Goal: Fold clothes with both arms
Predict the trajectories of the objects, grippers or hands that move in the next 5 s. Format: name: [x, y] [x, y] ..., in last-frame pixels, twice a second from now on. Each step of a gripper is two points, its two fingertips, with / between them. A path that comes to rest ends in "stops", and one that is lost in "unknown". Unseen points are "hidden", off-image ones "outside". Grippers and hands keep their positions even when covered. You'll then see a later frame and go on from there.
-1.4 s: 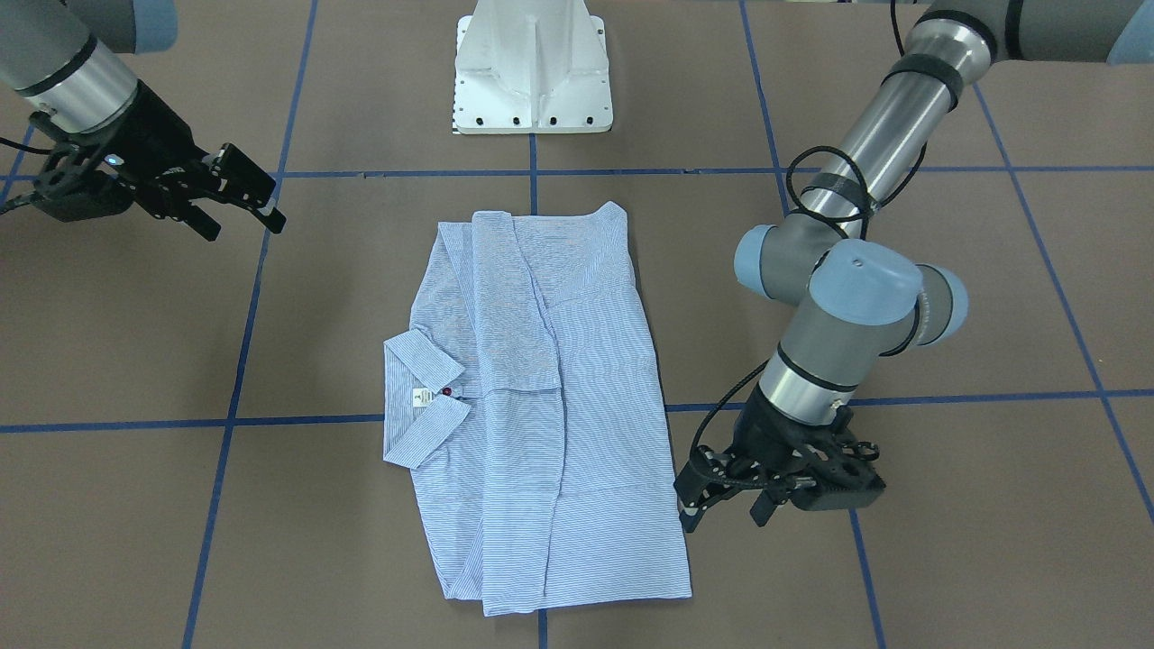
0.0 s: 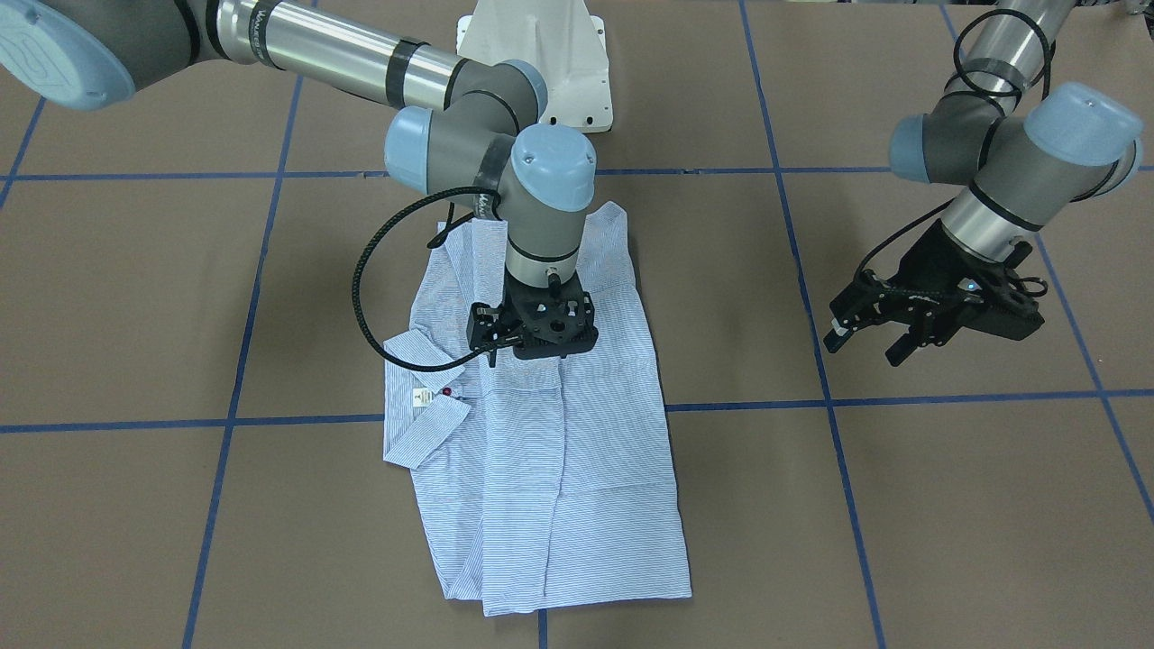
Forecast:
robot's left gripper: [886, 362]/[828, 349] [884, 361]/[827, 349] [885, 364]/[828, 353] [886, 369]/[829, 359] [888, 373]/[832, 363] [886, 374]/[830, 365] [884, 376]/[828, 367] [880, 378]/[824, 367] [873, 380]/[816, 369] stops
robot's right gripper: [558, 355]/[494, 363] [563, 348]/[502, 358] [565, 350]/[505, 362] [563, 363]/[512, 373] [566, 365]/[525, 374] [556, 368]/[537, 373] [549, 372]/[548, 372] [513, 381]/[512, 381] [436, 378]/[436, 378] [396, 375]/[393, 375] [400, 372]/[352, 378]

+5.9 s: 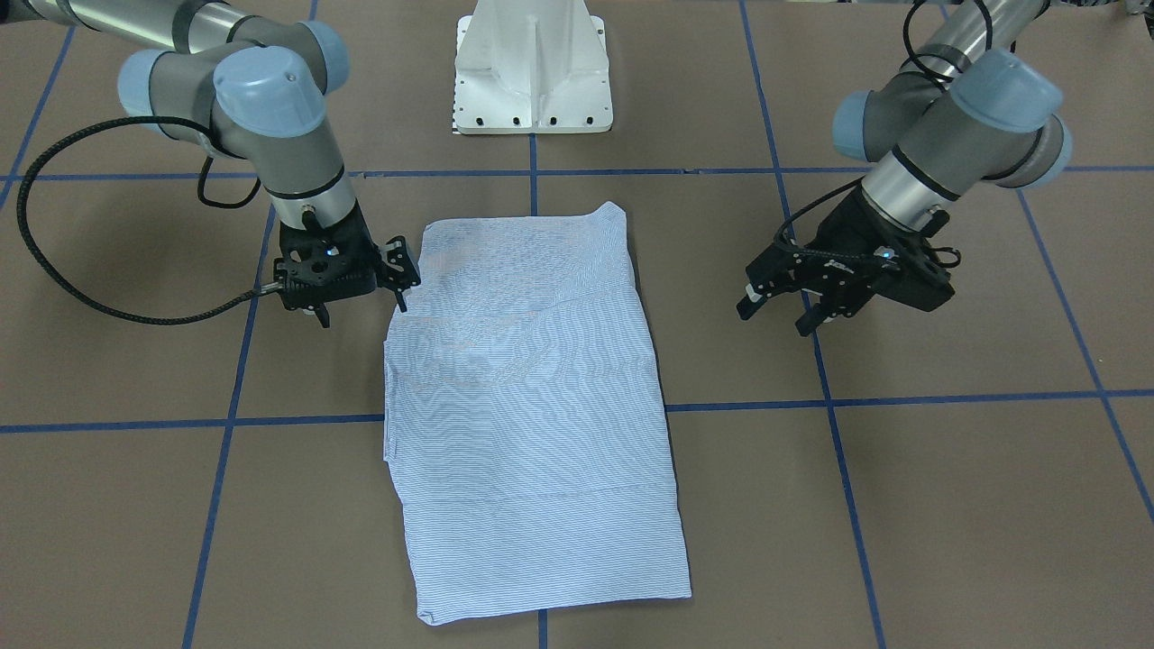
robot's left gripper: [798, 334]/[744, 317] [702, 273]/[654, 263] [633, 246]/[584, 243] [627, 242]/[579, 243] [631, 238]/[583, 241] [626, 232]/[581, 236] [625, 231]/[585, 236] [611, 230]/[606, 231] stops
robot's right gripper: [402, 311]/[332, 325] [374, 279]/[303, 293] [357, 245]/[286, 260] [357, 240]/[288, 253] [360, 240]/[291, 252] [362, 240]/[293, 252] [366, 238]/[296, 251] [369, 234]/[300, 247] stops

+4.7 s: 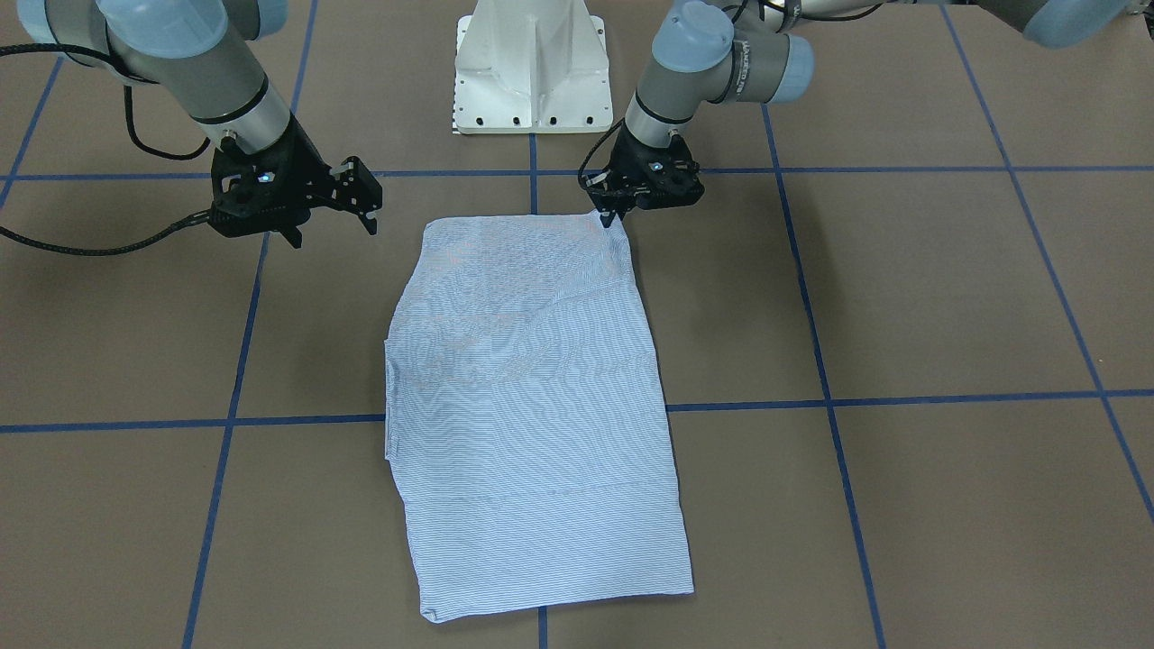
robot's left gripper: [612, 224]/[603, 225] [612, 223]/[603, 224] [606, 212]/[605, 212] [607, 204]/[606, 204] stops
robot's right gripper: [372, 231]/[303, 244] [373, 231]/[304, 243] [384, 228]/[317, 237] [449, 215]/[388, 214] [487, 235]/[433, 219] [478, 245]/[428, 223] [477, 242]/[428, 219] stops

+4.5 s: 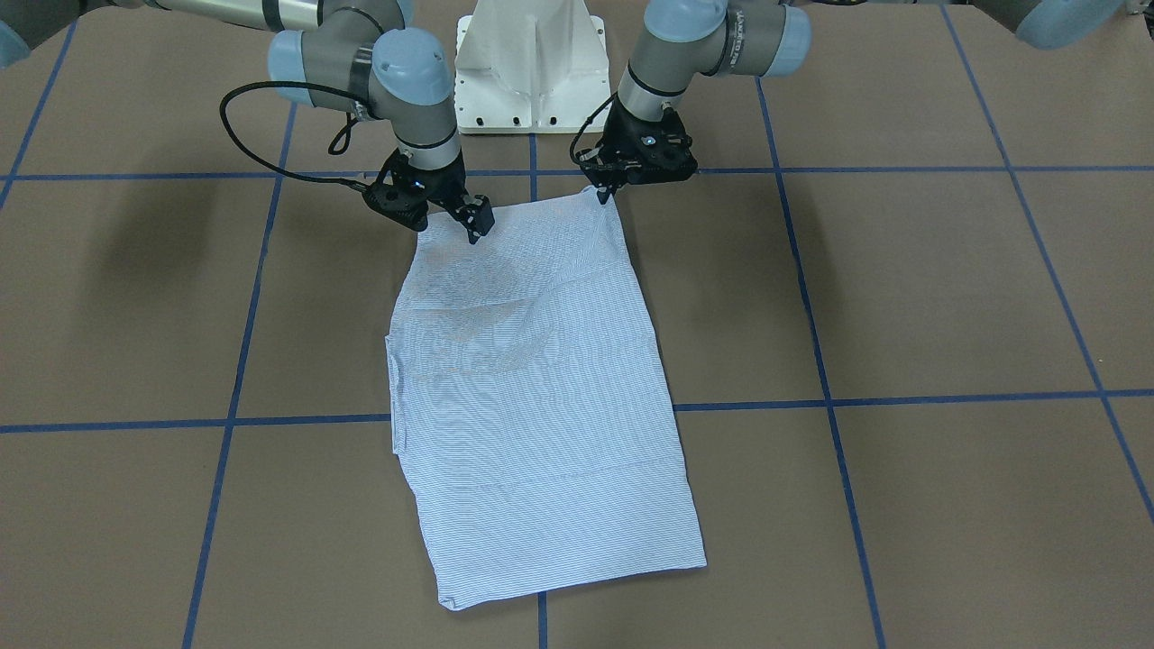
light blue striped shirt: [539, 402] [538, 400] [537, 399] [537, 397] [537, 397] [530, 361] [521, 321] [520, 275] [530, 239] [536, 240] [540, 252]
robot's left gripper: [603, 201]/[602, 201] [603, 201]/[602, 201] [603, 201]/[602, 201] [602, 201]/[602, 201] [601, 200]/[600, 200] [593, 188]/[592, 188] [579, 145]/[578, 145] [572, 68]/[572, 68] [577, 32]/[577, 32] [584, 38]/[584, 38] [602, 75]/[602, 75]
robot's right gripper: [473, 240]/[425, 217] [472, 235]/[426, 212] [470, 233]/[429, 212] [454, 229]/[445, 225] [450, 231]/[447, 230] [437, 214]/[434, 213] [441, 156]/[438, 155] [453, 94]/[450, 93] [451, 86]/[449, 86] [451, 101]/[448, 101] [460, 147]/[456, 146]

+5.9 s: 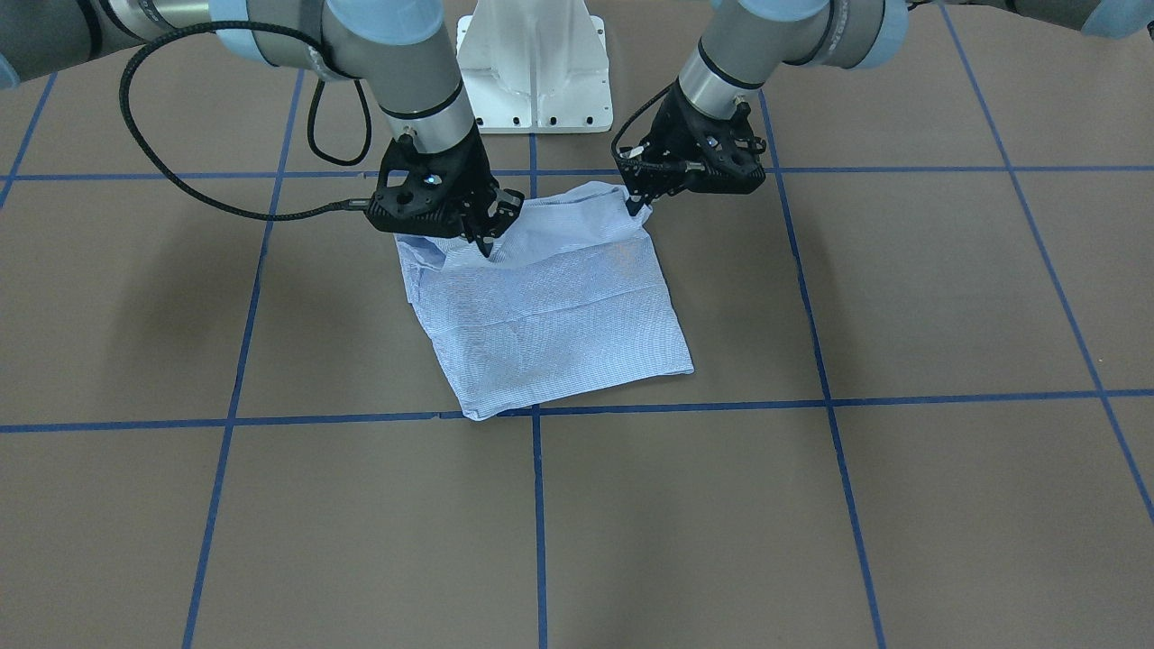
light blue striped shirt: [543, 299] [544, 305] [544, 311] [548, 316] [551, 321] stops
robot's left gripper: [633, 213]/[632, 213] [649, 283]/[648, 283] [654, 320]/[653, 320] [654, 324]/[653, 324] [680, 338]/[668, 339] [710, 338]/[659, 341] [700, 331]/[647, 335] [642, 319]/[632, 320] [637, 325]/[637, 325] [636, 360]/[636, 360] [674, 417]/[673, 417]
robot's right gripper: [487, 255]/[483, 255] [506, 329]/[503, 329] [494, 351]/[491, 351] [499, 353]/[490, 352] [519, 360]/[457, 349] [524, 357]/[456, 345] [522, 356]/[453, 345] [519, 358]/[451, 347] [517, 359]/[449, 348] [513, 363]/[444, 352] [498, 374]/[428, 364]

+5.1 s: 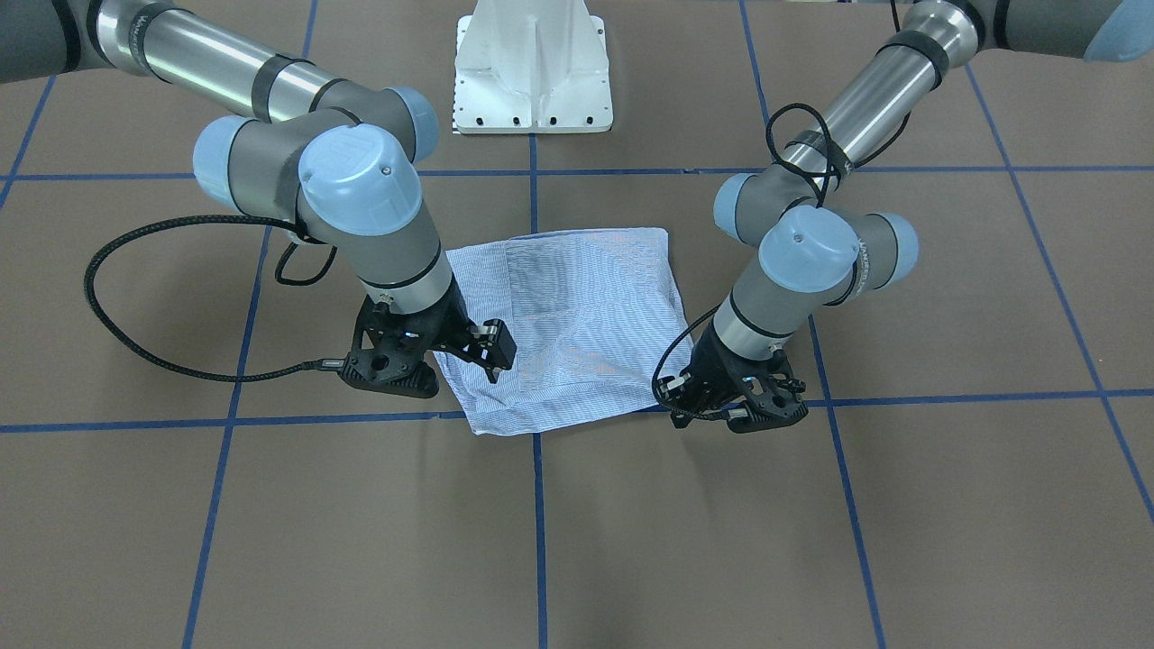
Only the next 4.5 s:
robot's left gripper: [676, 422]/[676, 422] [727, 458]/[725, 458] [935, 470]/[873, 465] outside/[1087, 438] outside/[1135, 385] outside/[1149, 369] outside outside outside outside
robot's right gripper: [492, 377]/[422, 367] [364, 400]/[287, 397] [168, 385]/[69, 388] outside outside outside outside outside outside outside

